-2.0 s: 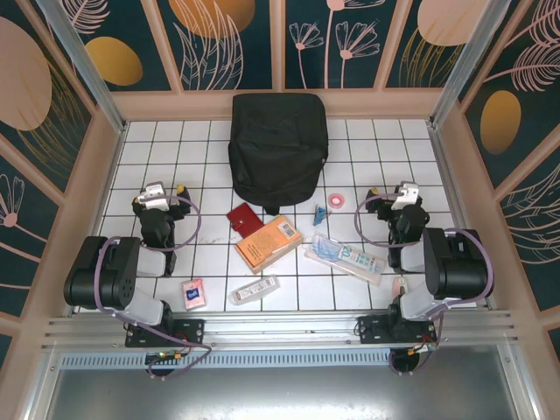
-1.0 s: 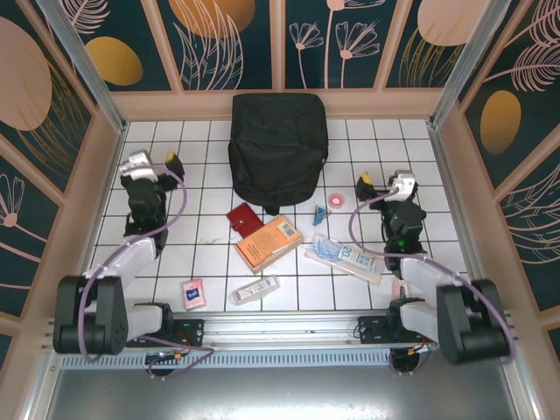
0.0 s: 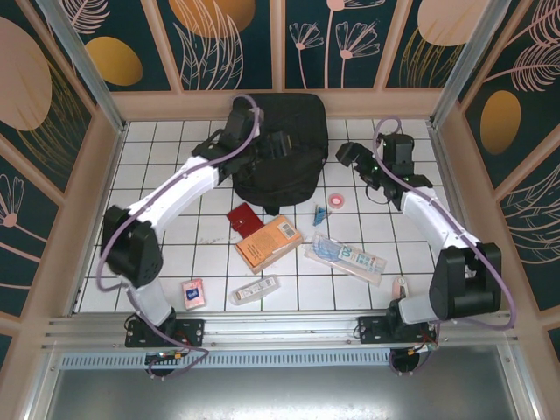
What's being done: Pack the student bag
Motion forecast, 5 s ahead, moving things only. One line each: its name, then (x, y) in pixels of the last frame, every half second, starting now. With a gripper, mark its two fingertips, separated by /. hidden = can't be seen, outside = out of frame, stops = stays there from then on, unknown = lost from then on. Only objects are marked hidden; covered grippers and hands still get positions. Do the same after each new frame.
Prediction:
black backpack: (278, 150) (278, 150) (277, 150) (273, 150) (269, 152) (267, 155) (265, 156) (265, 156) (265, 156) (261, 151) (257, 153)
red wallet: (245, 220) (245, 220) (245, 221) (244, 221) (240, 222) (236, 224) stops
robot's left gripper: (259, 149)/(283, 144) (290, 154)/(313, 152) (288, 158)/(311, 156) (288, 151)/(311, 148) (289, 157)/(311, 154) (275, 170)/(295, 165) (272, 178)/(291, 173) (262, 167)/(282, 161) (262, 167)/(281, 162) (264, 161)/(284, 162) (274, 153)/(285, 151)
robot's right gripper: (341, 153)/(361, 169) (338, 155)/(345, 167) (327, 141)/(329, 151) (323, 142)/(323, 143) (317, 147)/(317, 148) (315, 153)/(315, 153) (310, 147)/(313, 159) (302, 163)/(310, 174) (303, 173)/(303, 173) (297, 162)/(297, 162) (294, 160)/(294, 160)

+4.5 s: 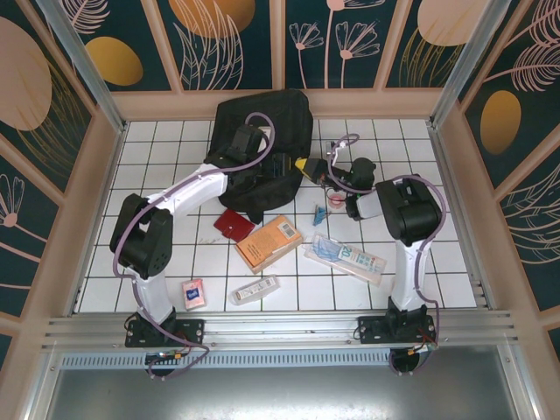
black backpack: (261, 151) (257, 153) (253, 154) (250, 155) (248, 156) (246, 156) (245, 159) (244, 162) (244, 163) (251, 158) (263, 151)
red wallet: (235, 225) (233, 226) (231, 228) (229, 229) (227, 230) (227, 231) (220, 234) (214, 237) stops
robot's left gripper: (265, 161)/(284, 162) (274, 154)/(285, 152) (276, 169)/(282, 162) (279, 165)/(281, 157) (279, 165)/(280, 161) (279, 164)/(279, 164) (276, 173)/(276, 173) (276, 173)/(277, 172) (276, 174)/(276, 173) (271, 175)/(271, 175) (265, 181)/(265, 181)
robot's right gripper: (297, 162)/(297, 162) (294, 160)/(294, 160) (291, 162)/(291, 162) (287, 162)/(287, 162) (285, 163)/(285, 163) (283, 164)/(283, 164) (291, 159)/(295, 166) (290, 144)/(299, 154) (283, 161)/(288, 167) (289, 159)/(290, 160) (298, 154)/(299, 155)

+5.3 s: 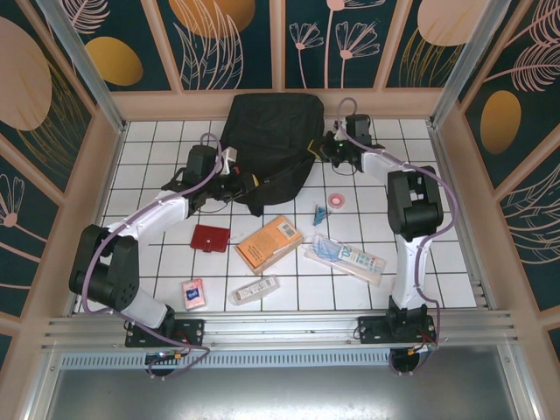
black backpack: (271, 149) (274, 147) (275, 147) (277, 147) (277, 147) (279, 145) (281, 144) (282, 144) (285, 144) (286, 147) (283, 149)
robot's left gripper: (255, 183)/(255, 183) (244, 180)/(244, 180) (259, 182)/(259, 182) (276, 179)/(276, 178) (277, 174)/(277, 174) (273, 178)/(273, 178) (250, 177)/(250, 176) (239, 177)/(240, 176) (236, 157)/(236, 156) (229, 149)/(229, 149) (226, 140)/(226, 139)
robot's right gripper: (309, 148)/(310, 149) (315, 136)/(319, 140) (308, 124)/(317, 131) (317, 121)/(337, 138) (291, 162)/(303, 180) (299, 176)/(299, 176) (303, 176)/(303, 176) (308, 173)/(308, 173) (307, 173)/(308, 173) (307, 176)/(307, 176) (300, 183)/(300, 183)

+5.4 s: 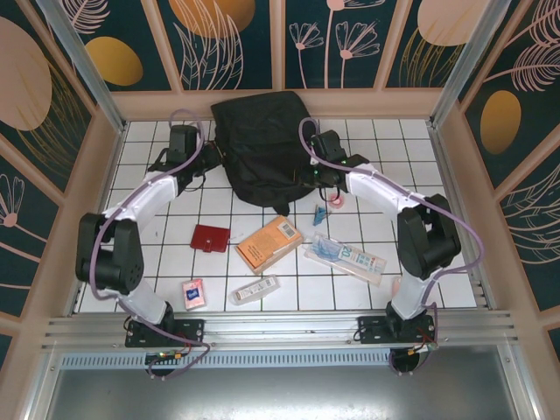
black backpack: (269, 149) (259, 148) (257, 151) stops
robot's left gripper: (215, 154)/(215, 154) (214, 166)/(220, 163) (215, 142)/(231, 138) (266, 166)/(280, 170) (279, 178)/(291, 185) (283, 182)/(289, 185) (280, 173)/(280, 173) (269, 157)/(270, 157) (269, 160)/(269, 160) (265, 152)/(281, 159) (277, 152)/(293, 159)
robot's right gripper: (299, 177)/(306, 177) (302, 151)/(311, 155) (306, 149)/(322, 160) (317, 157)/(331, 166) (327, 166)/(340, 176) (325, 169)/(337, 179) (318, 166)/(330, 175) (312, 142)/(323, 155) (295, 139)/(302, 155) (292, 144)/(292, 145) (286, 139)/(289, 146)

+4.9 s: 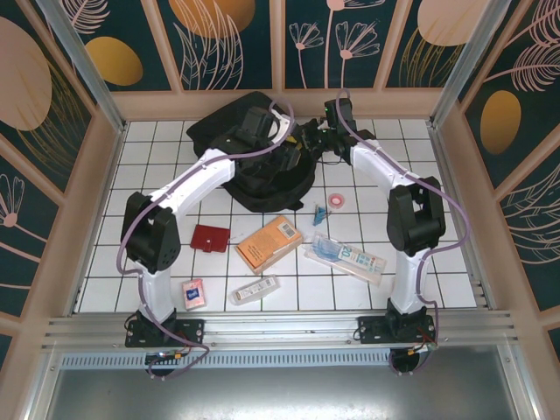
black backpack: (255, 153) (255, 153) (257, 149) (259, 145) (256, 148) (235, 164) (228, 175) (234, 158) (243, 152) (238, 158) (238, 159)
robot's left gripper: (278, 147)/(293, 155) (278, 155)/(289, 160) (276, 154)/(277, 154) (264, 122)/(265, 122) (264, 131)/(265, 131) (244, 129)/(245, 129) (240, 123)/(241, 123) (254, 103)/(255, 103) (253, 124)/(253, 124) (256, 142)/(257, 142) (260, 143)/(260, 143)
robot's right gripper: (287, 139)/(289, 145) (285, 138)/(287, 144) (285, 132)/(290, 147) (305, 128)/(316, 141) (302, 157)/(319, 169) (277, 140)/(296, 148) (295, 161)/(316, 167) (257, 195)/(272, 198) (259, 201)/(278, 204) (280, 242)/(299, 252) (283, 234)/(301, 245)

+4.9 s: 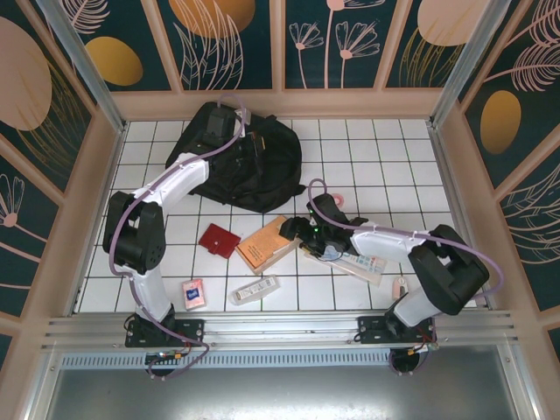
black backpack: (238, 158) (237, 159) (226, 158) (213, 157) (206, 164) (198, 171) (207, 164) (208, 162) (207, 160) (213, 164) (219, 169)
red wallet: (220, 241) (217, 241) (217, 241) (216, 241) (209, 245) (202, 248) stops
orange book: (269, 244) (263, 244) (260, 245) (257, 245) (254, 243) (250, 241) (250, 235) (252, 234) (255, 232) (259, 204) (264, 176)
robot's left gripper: (259, 144)/(260, 144) (262, 146)/(262, 146) (258, 152)/(259, 152) (213, 140)/(214, 140) (234, 183)/(234, 183) (250, 198)/(250, 198) (252, 190)/(253, 190) (252, 186)/(252, 185) (249, 179)/(250, 179) (238, 164)/(239, 164) (231, 140)/(232, 140)
robot's right gripper: (283, 234)/(300, 245) (279, 232)/(295, 244) (274, 225)/(288, 236) (272, 240)/(290, 248) (267, 243)/(283, 252) (256, 232)/(268, 244) (254, 226)/(264, 235) (252, 218)/(264, 227) (257, 216)/(263, 221) (262, 207)/(266, 210) (271, 176)/(275, 178)

